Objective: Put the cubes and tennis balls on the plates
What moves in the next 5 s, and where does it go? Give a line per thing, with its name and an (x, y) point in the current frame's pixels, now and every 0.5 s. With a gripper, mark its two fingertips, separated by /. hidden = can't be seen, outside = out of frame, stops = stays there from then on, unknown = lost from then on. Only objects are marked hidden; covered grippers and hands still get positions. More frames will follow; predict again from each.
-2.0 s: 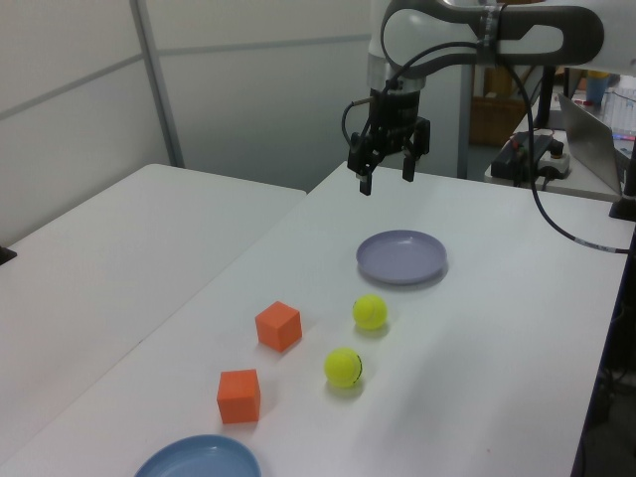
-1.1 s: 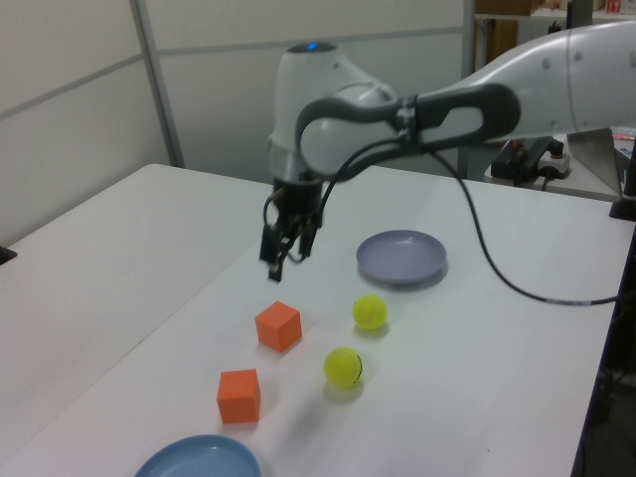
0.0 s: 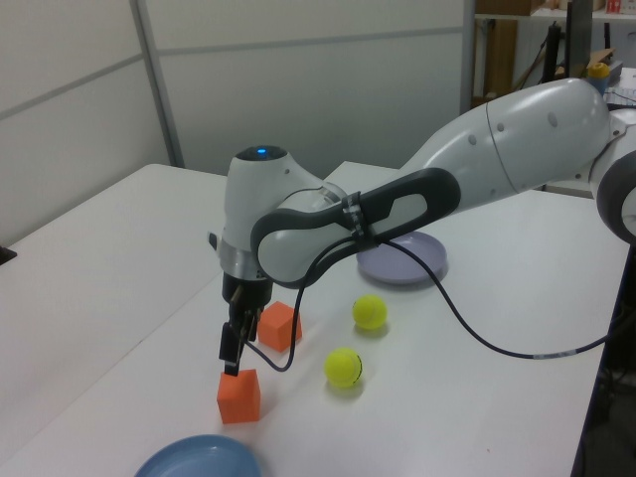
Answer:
orange cube: (238, 397) (238, 397) (238, 397) (238, 397) (236, 400) (209, 402) (185, 429) (185, 470) (188, 475) stops
gripper: (248, 341)/(230, 373) (245, 362)/(231, 397) (245, 363)/(231, 399) (248, 366)/(235, 402) (249, 385)/(238, 418) (219, 374)/(209, 400) (186, 426)/(172, 459) (194, 455)/outside (191, 427)/(165, 475) (251, 314)/(214, 342) (296, 275)/(258, 293)

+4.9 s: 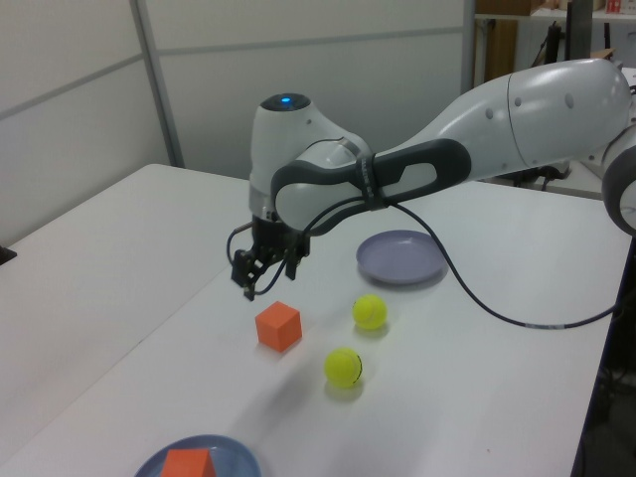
orange cube: (278, 326) (278, 326) (278, 326) (278, 328) (278, 329) (234, 306) (188, 371) (186, 425) (191, 443) stops
gripper: (289, 278)/(251, 297) (294, 294)/(257, 313) (291, 305)/(256, 325) (293, 310)/(259, 331) (296, 319)/(265, 338) (251, 294)/(226, 307) (197, 356)/(167, 373) (196, 417)/(166, 442) (203, 426)/(173, 453) (212, 404)/(170, 445) (285, 293)/(240, 323)

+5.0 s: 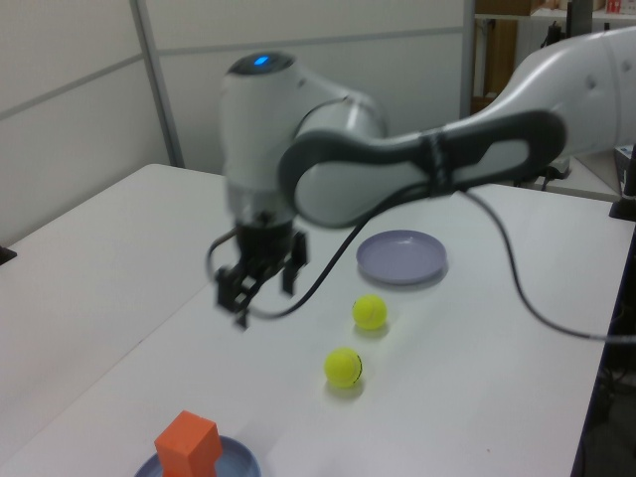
yellow tennis ball: (343, 367) (343, 367) (343, 367) (343, 367) (342, 367) (343, 368) (345, 364) (339, 318) (380, 237) (386, 249) (386, 253)
gripper: (285, 293)/(240, 323) (374, 271)/(334, 294) (382, 296)/(346, 316) (373, 312)/(337, 333) (358, 353)/(323, 379) (356, 354)/(321, 378) (365, 356)/(331, 379) (352, 313)/(325, 326) (395, 237)/(367, 243) (401, 249)/(374, 255) (406, 233)/(370, 243)

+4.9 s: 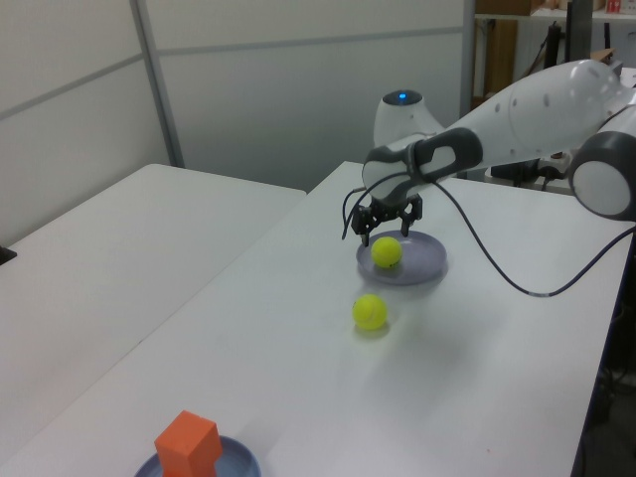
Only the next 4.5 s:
yellow tennis ball: (370, 312) (370, 312) (370, 312) (370, 312) (367, 311) (384, 277) (402, 270) (416, 264) stops
gripper: (405, 234)/(369, 244) (383, 265)/(346, 281) (387, 292)/(352, 309) (391, 301)/(356, 319) (378, 304)/(353, 316) (397, 270)/(371, 280) (435, 255)/(410, 264) (429, 252)/(401, 260) (426, 198)/(391, 206) (379, 193)/(341, 206)

